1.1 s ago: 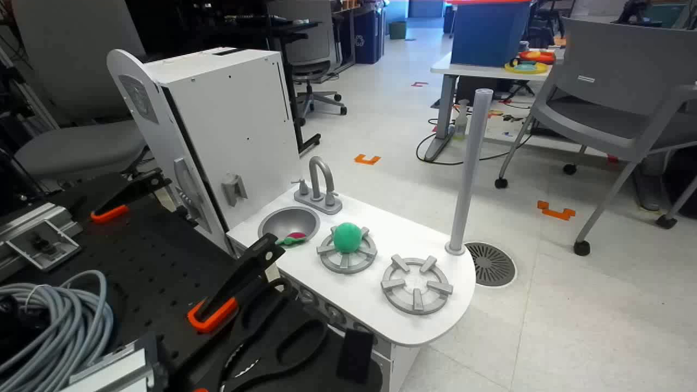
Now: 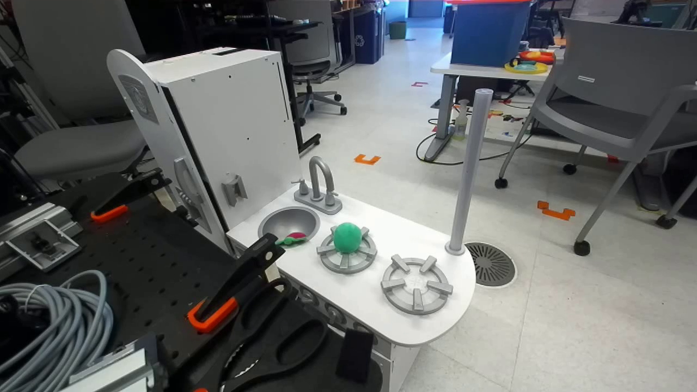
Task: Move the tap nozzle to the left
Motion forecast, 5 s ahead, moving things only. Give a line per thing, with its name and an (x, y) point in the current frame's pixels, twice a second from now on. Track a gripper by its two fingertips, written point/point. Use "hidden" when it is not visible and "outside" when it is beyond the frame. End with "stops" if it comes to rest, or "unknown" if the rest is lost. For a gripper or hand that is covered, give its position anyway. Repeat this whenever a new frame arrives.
grey curved tap nozzle: (320, 176) (320, 176) (320, 176) (320, 176) (320, 176) (320, 176) (320, 176) (320, 176) (320, 176) (312, 177) (305, 177)
gripper: outside outside outside (366, 63)/(310, 63) (381, 156)/(338, 148) (356, 179)/(319, 172) (354, 184)/(317, 181) (346, 184)/(311, 186) (334, 177)/(301, 182) (324, 185)/(292, 193) (296, 190)/(262, 196)

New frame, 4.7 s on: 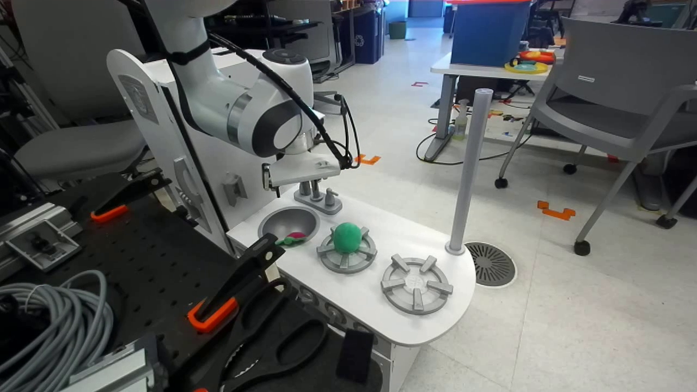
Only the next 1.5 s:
gripper: (313, 189)/(280, 195) (292, 189)/(258, 192) (319, 176)/(283, 172) (333, 165)/(295, 162)

